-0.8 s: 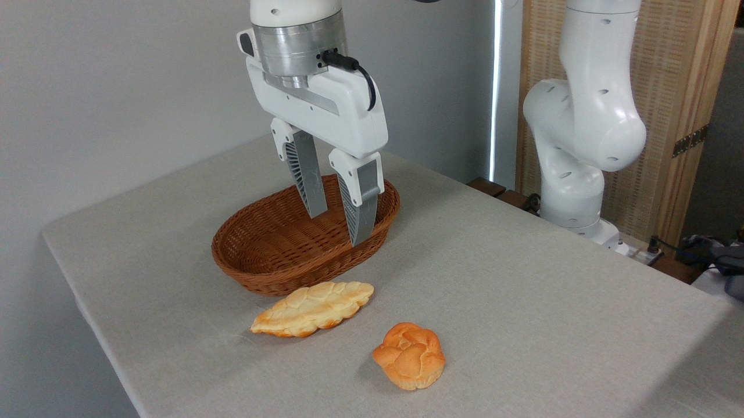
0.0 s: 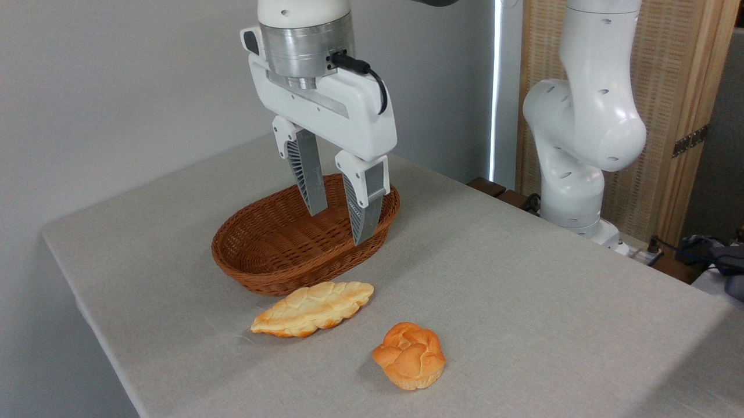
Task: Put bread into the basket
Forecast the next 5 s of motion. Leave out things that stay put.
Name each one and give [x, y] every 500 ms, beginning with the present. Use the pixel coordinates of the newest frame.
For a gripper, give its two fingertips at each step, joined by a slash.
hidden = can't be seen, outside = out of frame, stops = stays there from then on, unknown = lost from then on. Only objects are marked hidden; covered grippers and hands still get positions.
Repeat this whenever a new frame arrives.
round orange bread roll: [409, 355] [409, 355] [409, 355] [409, 355] [409, 355] [409, 355] [410, 356] [408, 358] [355, 318] [282, 245] [283, 228]
white robot gripper with gray fingers: [319, 212]/[363, 243] [315, 199]/[361, 229] [320, 200]/[369, 229] [319, 235]/[368, 264] [339, 284]/[387, 313] [379, 332]/[425, 361] [389, 343]/[432, 373] [396, 349]/[419, 366] [346, 305]/[363, 319] [275, 236]/[290, 248] [274, 212]/[294, 228]

